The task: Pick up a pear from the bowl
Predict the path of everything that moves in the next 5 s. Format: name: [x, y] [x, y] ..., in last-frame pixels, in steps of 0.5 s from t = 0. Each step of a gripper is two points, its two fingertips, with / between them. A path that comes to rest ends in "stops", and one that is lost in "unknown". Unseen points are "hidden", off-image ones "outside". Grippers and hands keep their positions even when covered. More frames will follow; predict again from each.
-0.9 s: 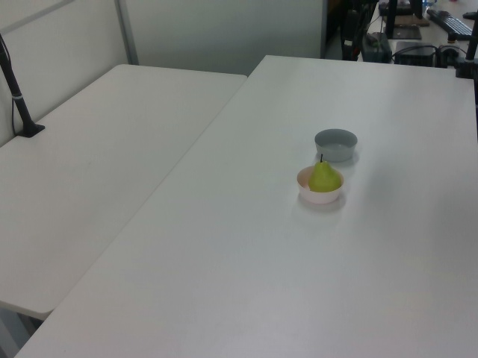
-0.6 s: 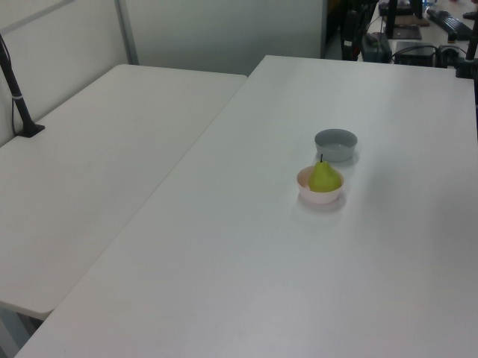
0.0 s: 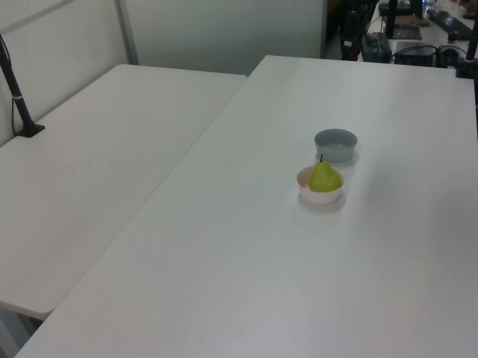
green pear: [324, 179] [324, 179] [324, 179] [324, 179] [324, 179] [324, 179] [325, 180] [324, 176] [327, 155] [336, 100] [345, 64]
gripper: [356, 45]/[346, 56] [356, 48]/[353, 60] [353, 59]/[359, 73] [344, 92]/[352, 106] [329, 136]/[334, 153] [322, 161]/[327, 179] [321, 172]/[324, 184] [321, 171]/[323, 181] [323, 145]/[325, 155] [334, 87]/[335, 96] [343, 54]/[342, 61]

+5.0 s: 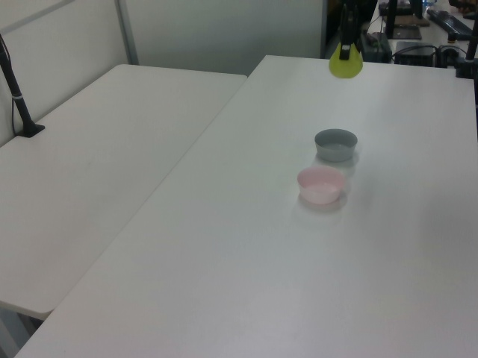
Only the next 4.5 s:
green pear: [346, 61] [358, 56] [359, 81] [355, 108] [355, 115] stops
gripper: [344, 52]/[344, 59] [359, 45]/[361, 51] [358, 78]/[358, 85] [353, 102]/[353, 109] [353, 108]/[352, 114] [353, 94]/[350, 105] [361, 67]/[350, 79] [383, 36]/[371, 46] [375, 35]/[365, 46] [361, 44]/[356, 57]

